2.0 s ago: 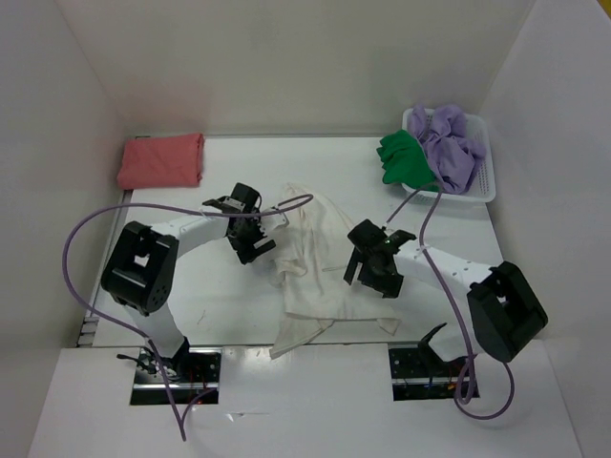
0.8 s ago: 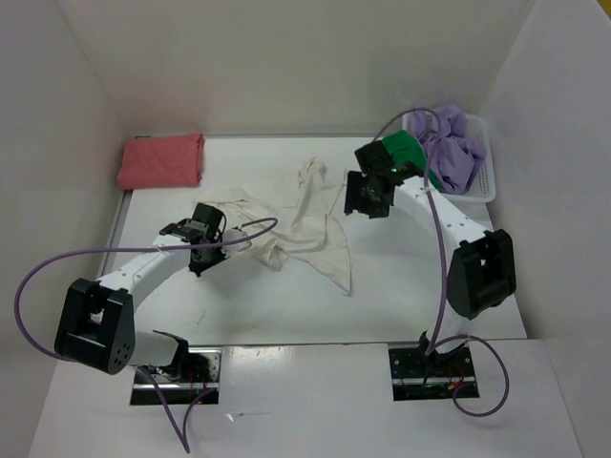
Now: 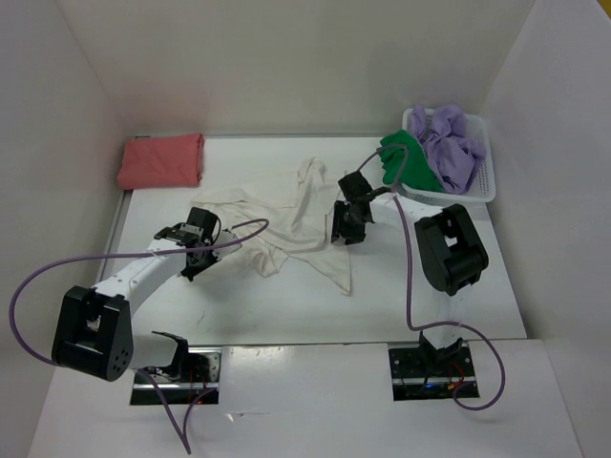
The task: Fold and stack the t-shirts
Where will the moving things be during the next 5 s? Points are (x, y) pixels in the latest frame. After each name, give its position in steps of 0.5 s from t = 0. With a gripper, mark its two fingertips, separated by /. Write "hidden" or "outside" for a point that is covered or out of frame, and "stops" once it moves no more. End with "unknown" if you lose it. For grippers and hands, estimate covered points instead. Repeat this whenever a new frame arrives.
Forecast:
white t-shirt: (284, 220) (283, 223) (283, 223) (282, 223) (281, 220) (282, 221) (284, 222) (295, 225) (306, 229) stops
robot's left gripper: (187, 270)/(187, 270) (187, 270)/(187, 270) (186, 272)/(186, 272) (185, 274)/(185, 274) (184, 244)/(184, 244) (174, 277)/(174, 277) (171, 280)/(171, 280) (231, 255)/(231, 255) (303, 235)/(298, 271) (218, 215)/(239, 238) (225, 213)/(245, 232)
robot's right gripper: (332, 241)/(344, 243) (329, 256)/(341, 258) (332, 264)/(335, 264) (335, 263)/(335, 263) (348, 206)/(348, 206) (330, 313)/(330, 313) (333, 116)/(354, 122) (320, 183)/(355, 181) (352, 258)/(384, 269) (301, 283)/(331, 288) (310, 302)/(310, 302)

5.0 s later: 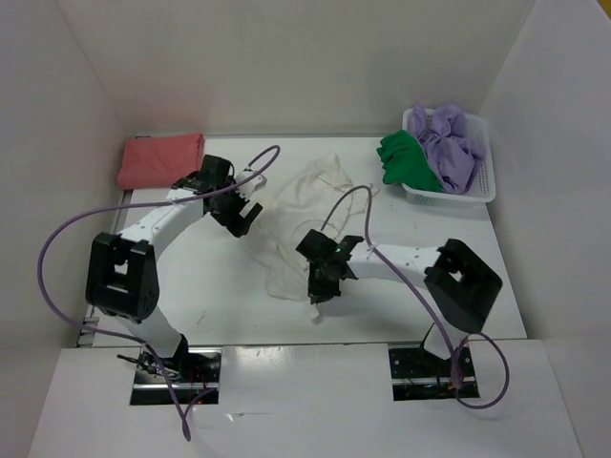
white t-shirt: (304, 231) (369, 219) (378, 222) (383, 227) (364, 237) (301, 243) (287, 249) (288, 248) (288, 248) (288, 246) (292, 225)
robot's left gripper: (227, 213)/(246, 231) (247, 200)/(264, 222) (306, 233)/(311, 262) (325, 231)/(328, 258) (297, 226)/(297, 226) (239, 156)/(239, 156) (262, 154)/(274, 180) (305, 251)/(300, 286) (291, 312)/(282, 342) (284, 318)/(284, 318) (216, 239)/(216, 239)
robot's right gripper: (313, 301)/(313, 301) (435, 211)/(435, 211) (423, 211)/(423, 211) (419, 214)/(419, 214) (425, 215)/(425, 215) (414, 220)/(414, 220) (396, 238)/(396, 238) (392, 246)/(392, 246) (395, 246)/(395, 246) (396, 245)/(396, 245) (399, 235)/(399, 235)

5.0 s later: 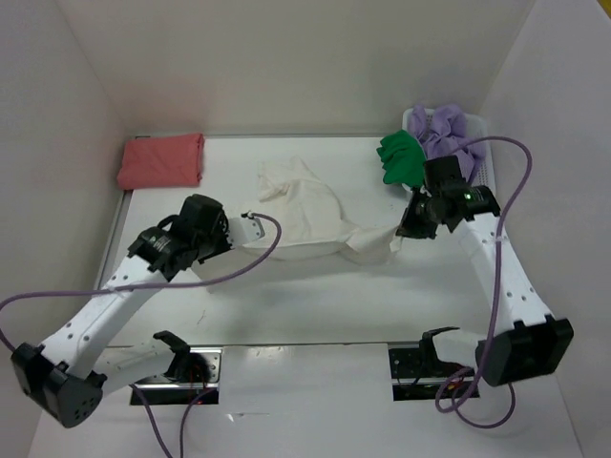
white t-shirt: (292, 223) (279, 116) (306, 137) (277, 237) (269, 249) (264, 254) (264, 255) (264, 253) (271, 247) stops
robot's left gripper: (213, 239)/(213, 239) (164, 54)/(164, 54) (195, 177)/(195, 177) (174, 273)/(174, 273) (167, 287)/(167, 287) (148, 272)/(156, 296) (170, 225)/(182, 245) (161, 220)/(176, 236) (153, 221)/(170, 235) (151, 246)/(167, 259) (165, 186)/(183, 200)
robot's right gripper: (397, 233)/(397, 233) (419, 64)/(419, 64) (384, 169)/(384, 169) (352, 303)/(352, 303) (357, 319)/(357, 319) (349, 298)/(362, 306) (345, 242)/(368, 249) (346, 244)/(346, 244) (389, 255)/(389, 255) (386, 246)/(395, 252) (328, 199)/(349, 203)

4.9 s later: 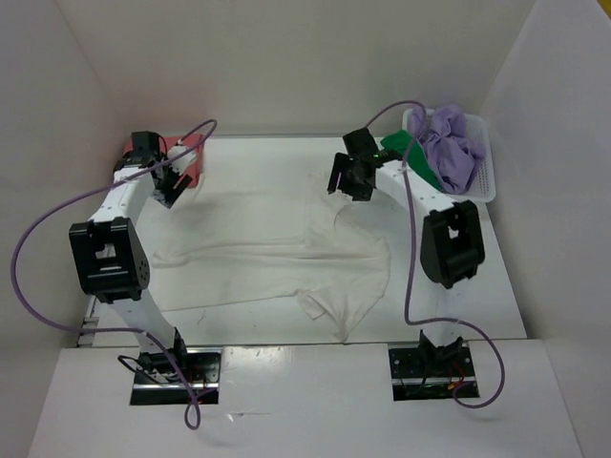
white t-shirt: (269, 249) (269, 249) (280, 249) (282, 249) (282, 249) (282, 249) (282, 249) (282, 249) (282, 256) (284, 252) (285, 248)
robot's left gripper: (152, 188)/(172, 203) (175, 204)/(192, 217) (174, 203)/(191, 217) (173, 204)/(191, 220) (158, 242)/(170, 268) (159, 285)/(163, 312) (168, 292)/(169, 295) (167, 286)/(167, 286) (155, 288)/(155, 288) (160, 271)/(163, 295) (189, 287)/(177, 315)
robot's right gripper: (331, 192)/(353, 198) (339, 212)/(344, 213) (387, 226)/(387, 226) (367, 219)/(383, 225) (352, 227)/(374, 234) (326, 306)/(348, 311) (323, 336)/(346, 341) (339, 336)/(339, 336) (354, 335)/(354, 335) (356, 309)/(356, 309) (365, 296)/(365, 296)

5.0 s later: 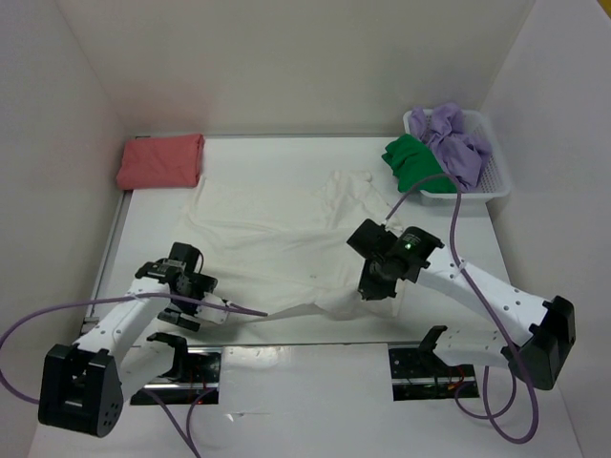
white t-shirt: (285, 248) (289, 243) (291, 234) (288, 235) (289, 241) (287, 238) (285, 236) stops
robot's left gripper: (189, 287)/(177, 315) (186, 303)/(186, 303) (186, 268)/(186, 268) (175, 238)/(175, 238) (165, 292)/(165, 292) (162, 274)/(162, 274) (172, 246)/(172, 246) (173, 237)/(173, 237) (164, 214)/(173, 231) (178, 231)/(186, 249) (172, 217)/(181, 234)
robot's right gripper: (365, 296)/(365, 296) (370, 284)/(370, 284) (377, 255)/(377, 255) (371, 245)/(371, 245) (350, 308)/(350, 308) (370, 269)/(370, 269) (371, 255)/(371, 255) (370, 240)/(377, 242) (378, 230)/(392, 235) (370, 255)/(384, 262) (369, 259)/(384, 266)

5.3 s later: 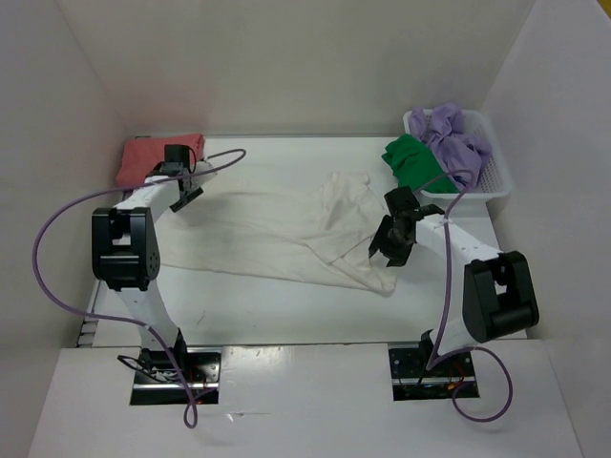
white t-shirt: (282, 232) (282, 234) (280, 234) (280, 234) (279, 234) (278, 234) (275, 239) (270, 254) (269, 264) (268, 273) (268, 273)
robot's left gripper: (158, 188)/(171, 204) (146, 243)/(161, 259) (159, 267)/(161, 269) (150, 268)/(150, 268) (163, 255)/(175, 272) (166, 256)/(166, 256) (165, 256)/(165, 256) (154, 291)/(154, 291) (137, 310)/(143, 329) (189, 203)/(196, 232) (318, 285)/(300, 307)
robot's right gripper: (372, 256)/(387, 264) (377, 255)/(392, 266) (379, 281)/(381, 282) (377, 272)/(387, 279) (359, 280)/(379, 291) (366, 287)/(382, 295) (362, 290)/(364, 291) (375, 299)/(375, 299) (373, 313)/(388, 312) (372, 289)/(378, 291) (378, 264)/(385, 270)

